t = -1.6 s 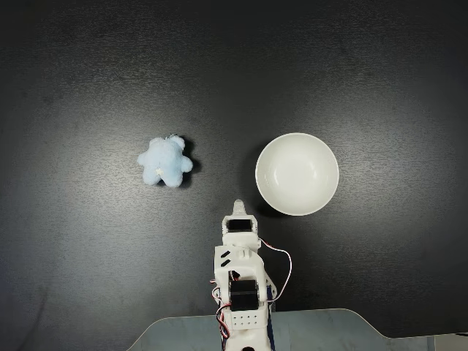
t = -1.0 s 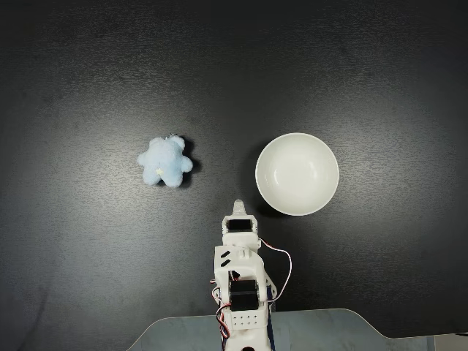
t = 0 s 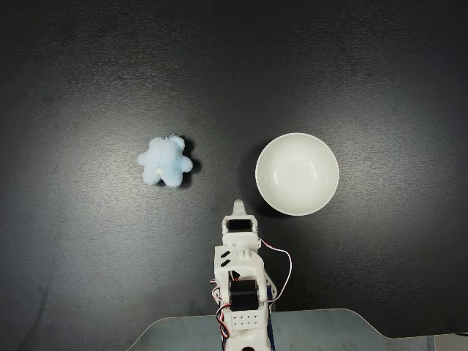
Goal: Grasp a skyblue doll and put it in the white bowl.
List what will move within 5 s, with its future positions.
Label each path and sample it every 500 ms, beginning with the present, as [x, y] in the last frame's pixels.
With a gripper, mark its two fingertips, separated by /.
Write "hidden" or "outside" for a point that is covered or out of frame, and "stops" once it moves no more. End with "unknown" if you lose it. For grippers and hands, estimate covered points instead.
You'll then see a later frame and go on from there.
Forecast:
white robot gripper: [239, 204]/[238, 200] [239, 197]/[238, 193] [238, 190]/[238, 186] [238, 183]/[238, 179] [197, 159]/[195, 155] [154, 196]/[152, 192] [145, 210]/[142, 207] [158, 191]/[156, 188] [171, 188]/[165, 178] [180, 194]/[169, 178] [179, 188]/[132, 140]

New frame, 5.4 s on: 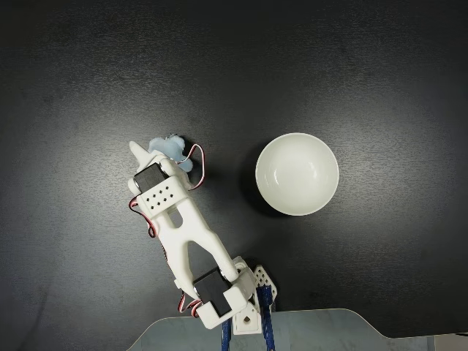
sky-blue plush doll: [165, 161] [165, 161] [165, 161] [166, 161] [166, 161] [167, 160] [167, 159] [167, 159] [167, 158] [170, 156] [199, 140]
white robot gripper: [178, 184]/[132, 142] [178, 184]/[126, 143] [179, 182]/[127, 146] [181, 180]/[128, 148] [183, 177]/[131, 146] [187, 171]/[135, 139] [191, 165]/[140, 132] [194, 163]/[143, 132] [194, 166]/[143, 145] [193, 166]/[149, 154] [206, 147]/[192, 134]

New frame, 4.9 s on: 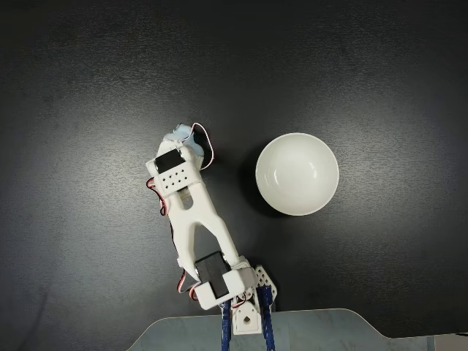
sky-blue plush doll: [180, 148] [273, 107] [289, 135] [305, 164] [302, 171] [294, 172] [297, 165] [301, 159] stops
white robot gripper: [189, 157]/[173, 145] [273, 108]/[268, 93] [287, 140]/[286, 124] [301, 173]/[303, 156] [300, 183]/[305, 155] [295, 188]/[302, 147] [302, 167]/[320, 106] [266, 183]/[275, 126] [238, 214]/[234, 170] [237, 209]/[235, 184] [238, 200]/[238, 190]

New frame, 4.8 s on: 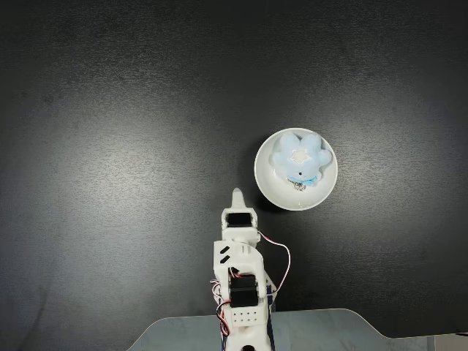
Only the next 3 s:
white robot gripper: [238, 200]/[237, 189] [239, 201]/[239, 193] [241, 203]/[241, 197] [243, 205]/[243, 201] stops

